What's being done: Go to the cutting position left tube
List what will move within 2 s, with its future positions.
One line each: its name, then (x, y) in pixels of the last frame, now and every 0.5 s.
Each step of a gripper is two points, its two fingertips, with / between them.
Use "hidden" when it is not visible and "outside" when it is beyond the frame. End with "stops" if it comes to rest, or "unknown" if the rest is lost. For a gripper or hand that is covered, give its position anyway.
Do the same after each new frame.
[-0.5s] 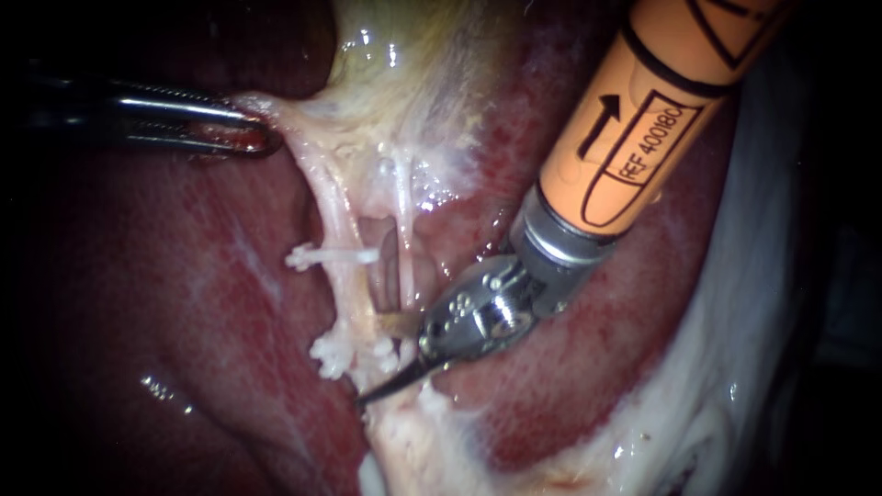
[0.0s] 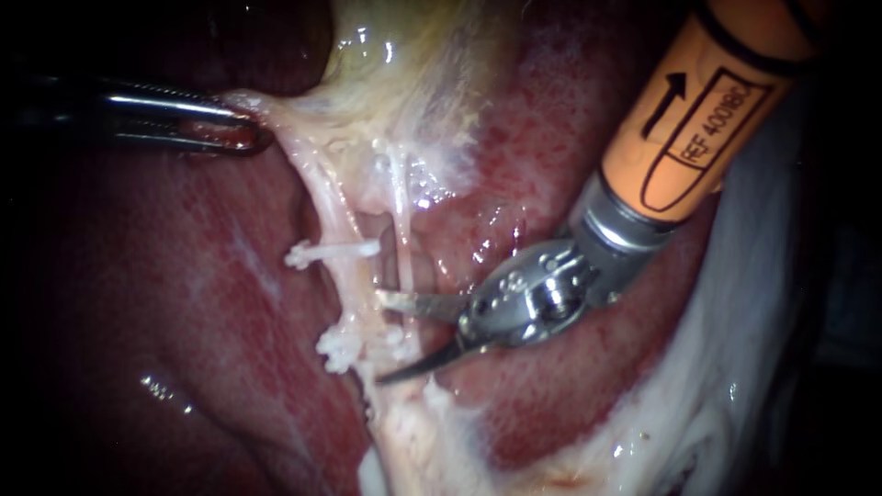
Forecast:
right gripper: (376, 296)/(375, 382) (373, 280)/(356, 355) (344, 283)/(319, 350) (286, 279)/(283, 347) (271, 284)/(273, 354)

